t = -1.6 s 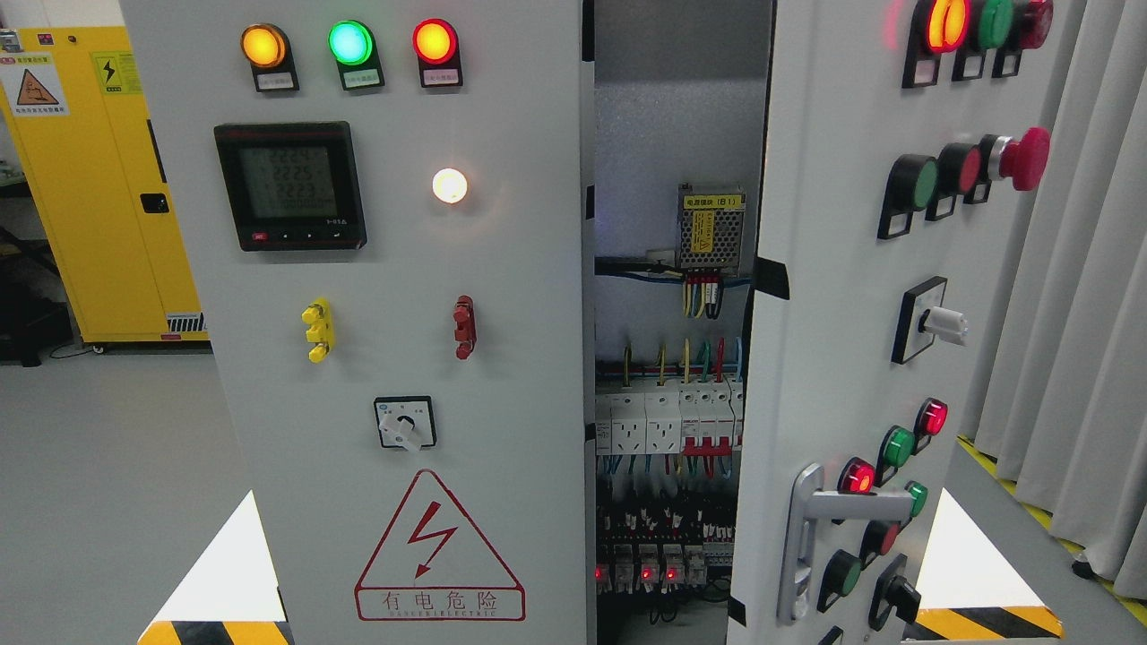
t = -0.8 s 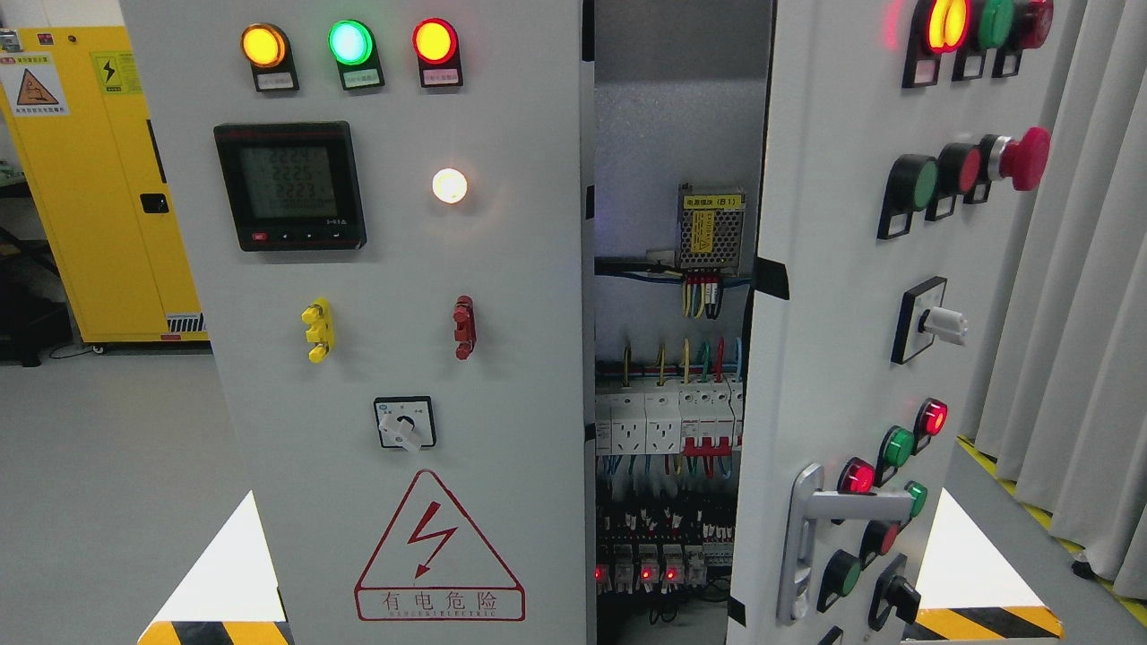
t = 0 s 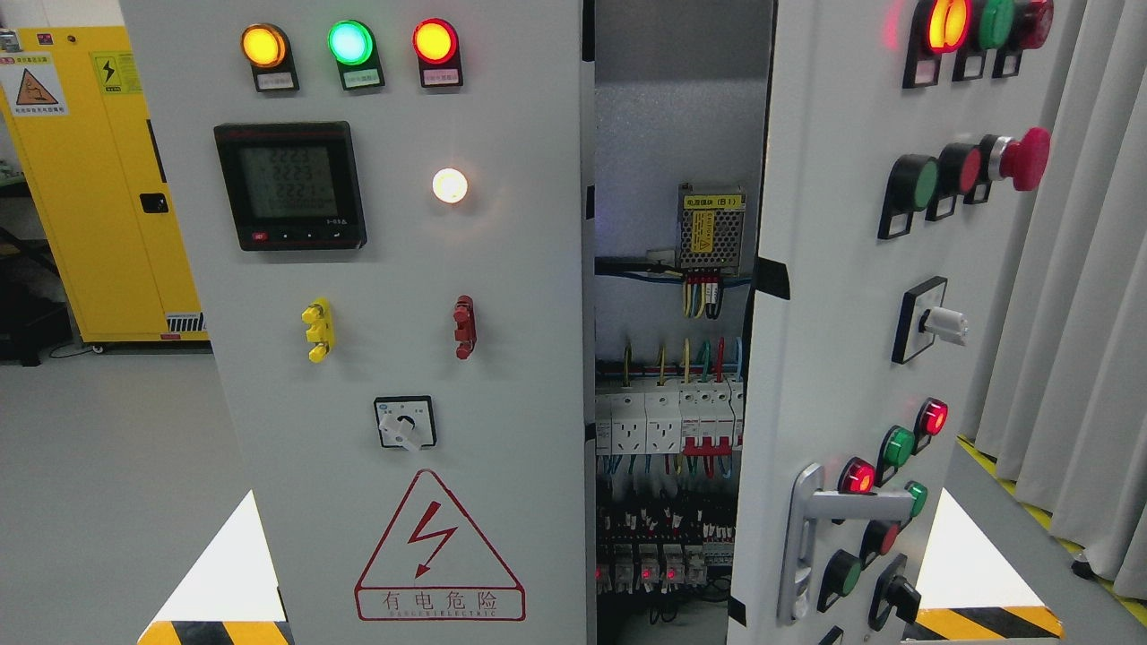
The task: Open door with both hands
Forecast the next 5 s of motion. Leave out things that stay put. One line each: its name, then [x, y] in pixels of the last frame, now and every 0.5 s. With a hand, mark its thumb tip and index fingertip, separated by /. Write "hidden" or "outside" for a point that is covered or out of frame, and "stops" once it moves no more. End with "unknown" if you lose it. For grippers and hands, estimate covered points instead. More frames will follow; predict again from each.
left robot hand: outside outside outside [168, 643]/[310, 622] [169, 586]/[318, 577] [170, 489]/[331, 502] [170, 392]/[344, 427] [239, 283]/[431, 317] [414, 253]/[582, 292] [561, 236]/[711, 288] [639, 244]/[775, 304]

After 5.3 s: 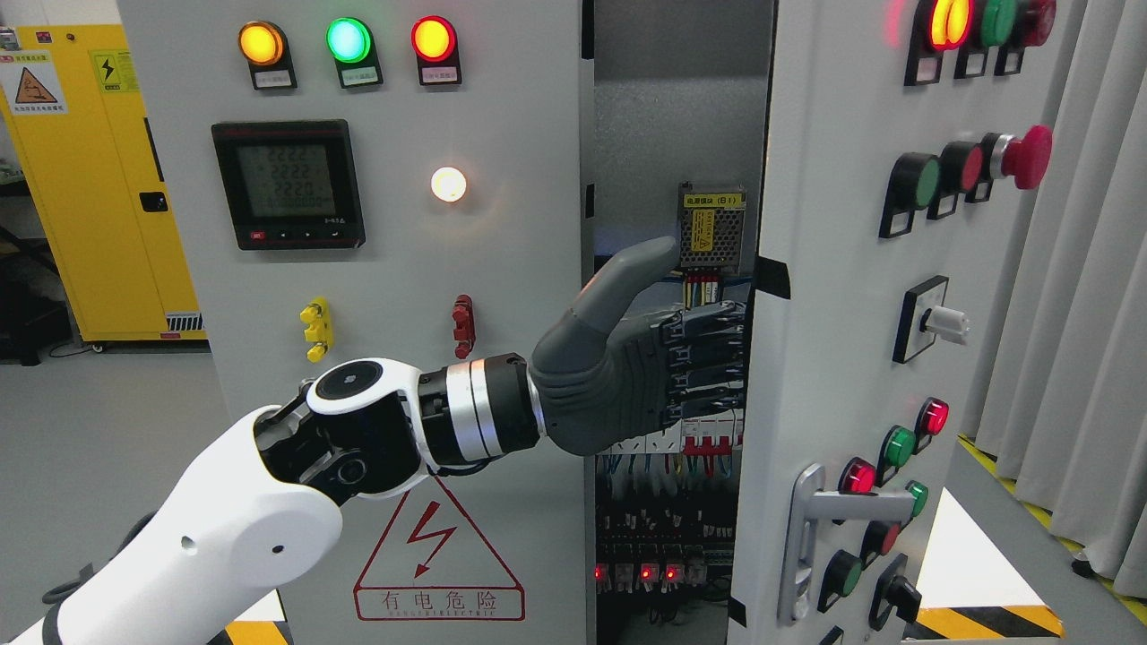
grey cabinet door with push buttons and handle: [882, 314] [888, 314] [919, 317] [971, 321] [1023, 336] [1048, 355] [1054, 362] [1059, 369] stops
left robot hand: [676, 245]/[808, 308] [709, 239]/[842, 306] [748, 232]/[887, 306] [816, 231]/[954, 311] [901, 244]/[1042, 326] [976, 254]/[1111, 337] [1063, 260]/[1145, 349] [1140, 265]/[1145, 360] [1145, 275]/[1145, 369] [1097, 286]/[1125, 376] [966, 298]/[1066, 380]

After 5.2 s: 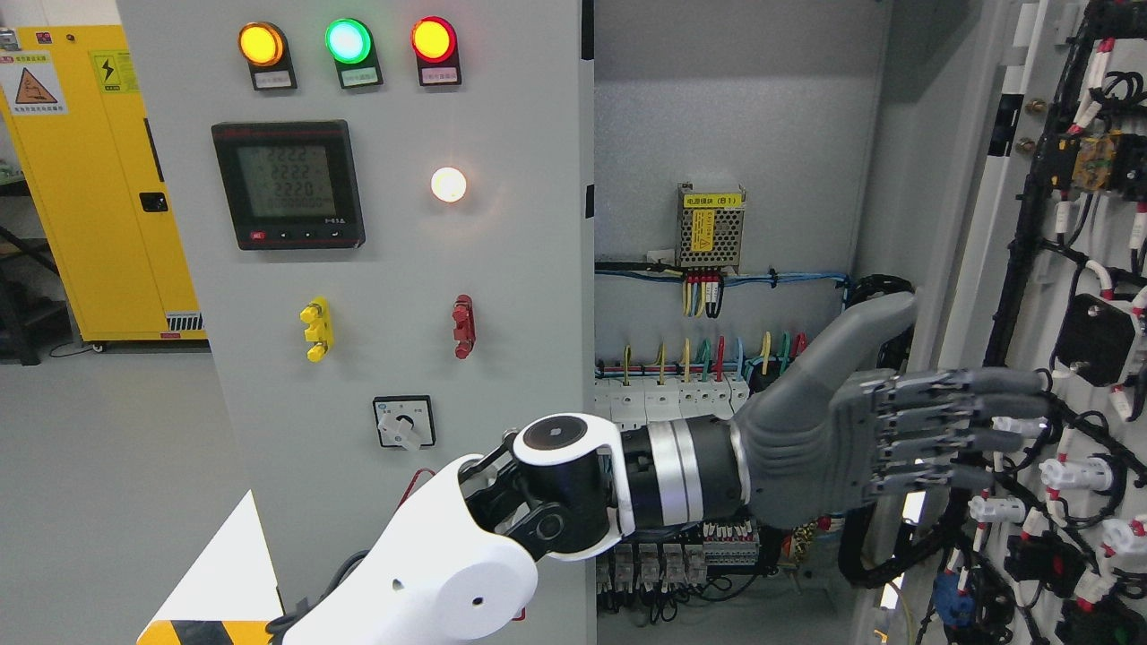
left robot hand: [910, 303]/[1041, 382] [724, 538]/[818, 594] outside outside outside outside outside outside outside outside outside

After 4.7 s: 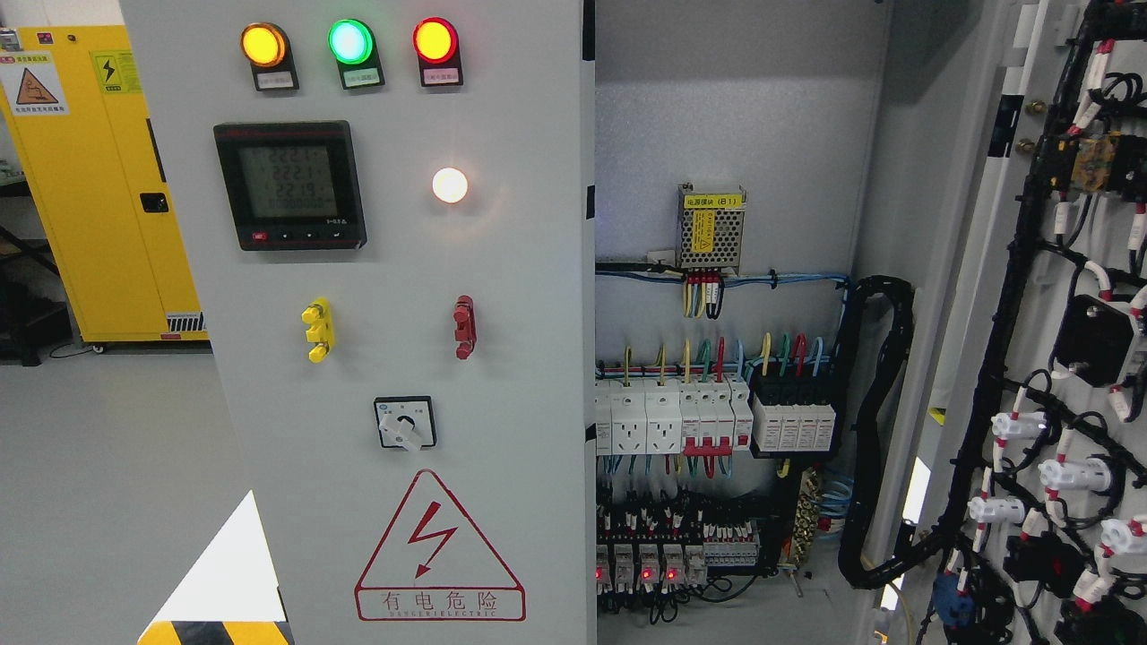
right robot hand: outside outside [704, 643]/[694, 561] [681, 536]/[658, 461] [667, 465]/[652, 404] [655, 420]/[639, 372] [644, 375]/[626, 342] [635, 361]/[611, 332] [626, 355]/[595, 328] [629, 347]/[591, 323] [641, 337]/[597, 317]

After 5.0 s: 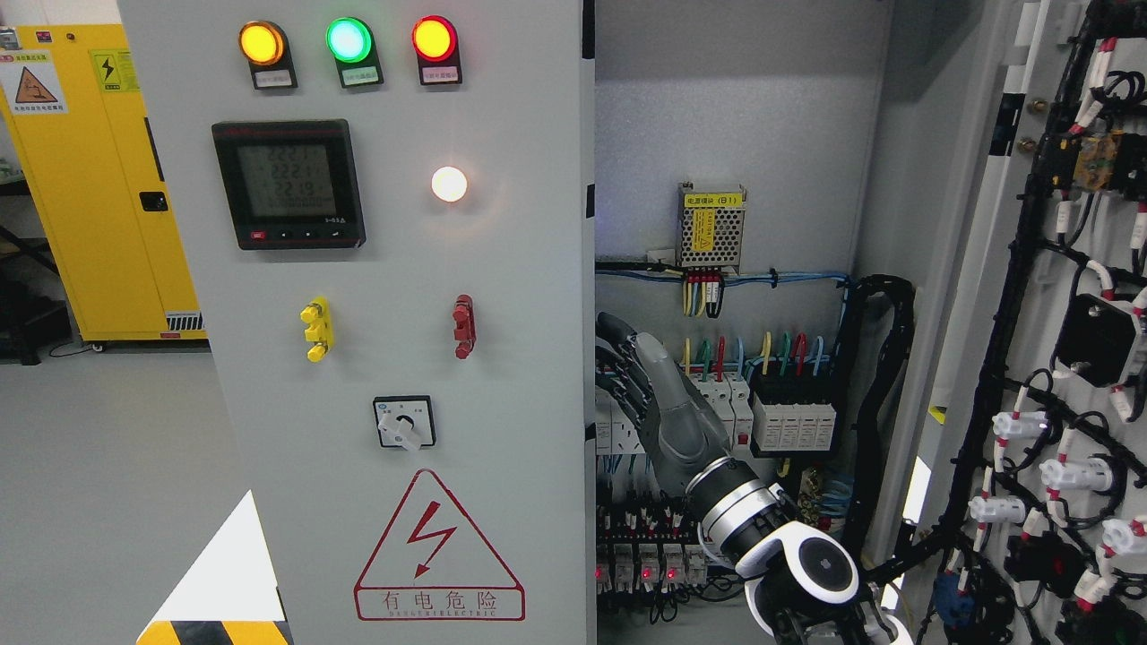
grey cabinet door with meter and warning sign: [394, 308] [394, 308] [394, 308] [394, 308] [394, 308] [394, 308] [392, 308] [390, 308] [389, 310] [386, 313] [342, 314]
right robot hand: [642, 337]/[597, 317] [640, 337]/[588, 321] [640, 337]/[583, 322] [638, 338]/[578, 323] [636, 340]/[572, 324] [634, 340]/[568, 324] stops

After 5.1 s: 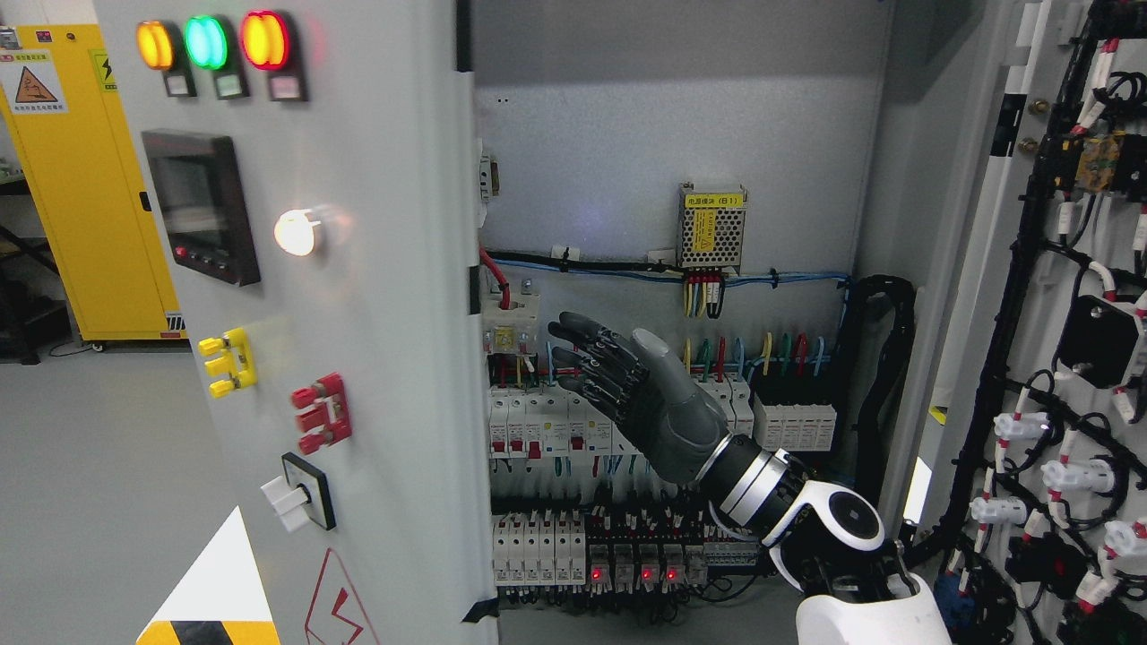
grey cabinet door with meter and warning sign: [330, 314] [110, 349] [109, 351] [109, 352] [111, 353] [111, 353] [110, 353] [108, 354] [105, 355] stops
right robot hand: [638, 331]/[561, 317] [633, 378]/[552, 364] [577, 455]/[495, 440] [521, 532]/[438, 516] [446, 607]/[359, 593] [384, 643]/[298, 638] outside outside outside outside outside

